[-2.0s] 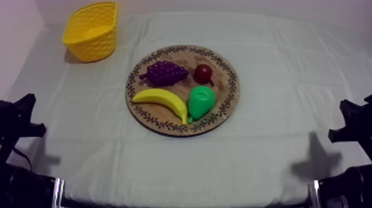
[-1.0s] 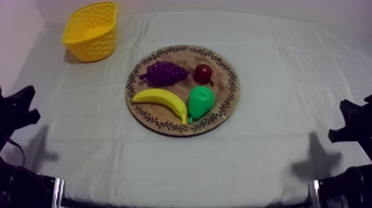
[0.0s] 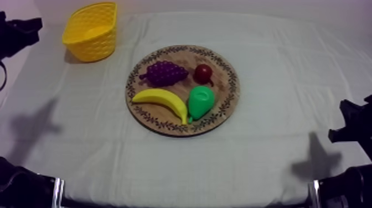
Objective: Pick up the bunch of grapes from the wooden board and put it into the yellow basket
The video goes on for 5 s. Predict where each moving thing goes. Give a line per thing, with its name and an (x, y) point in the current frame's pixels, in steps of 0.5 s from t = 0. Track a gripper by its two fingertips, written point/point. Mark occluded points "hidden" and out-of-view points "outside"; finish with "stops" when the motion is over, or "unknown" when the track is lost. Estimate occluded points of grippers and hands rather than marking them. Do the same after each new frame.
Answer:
robot's left gripper: (36, 25)/(36, 25) outside outside outside outside outside (129, 0)/(129, 0) (124, 2)/(132, 28) (127, 17)/(139, 52) (148, 37)/(158, 70) (159, 56)/(169, 85)

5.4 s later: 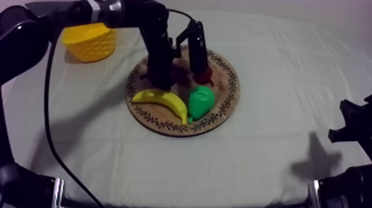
purple bunch of grapes: (166, 74) (165, 72) (164, 70) (164, 68) (144, 45) (124, 21) (101, 4) (77, 10) (77, 8) (85, 18) (93, 31)
robot's left gripper: (162, 63)/(172, 90) (162, 67)/(173, 93) (163, 70)/(171, 88) (162, 63)/(171, 82) (153, 38)/(166, 60) (145, 8)/(165, 31) outside (68, 11)/(91, 10) (70, 4)/(91, 2) (81, 20)/(101, 19) (85, 29)/(104, 28)

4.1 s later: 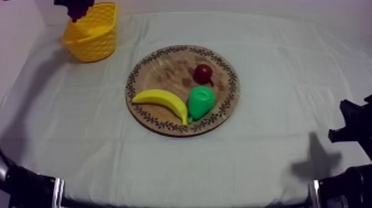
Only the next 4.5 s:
purple bunch of grapes: (78, 7) (86, 20) (94, 34) (97, 35) stops
robot's left gripper: (72, 5)/(93, 3) (83, 24)/(102, 22) (84, 29)/(105, 27) (76, 27)/(105, 22) (60, 23)/(91, 16) (48, 31)/(68, 26) (34, 66)/(40, 65) (30, 90)/(30, 90) (33, 105)/(33, 105) (34, 100)/(34, 100)

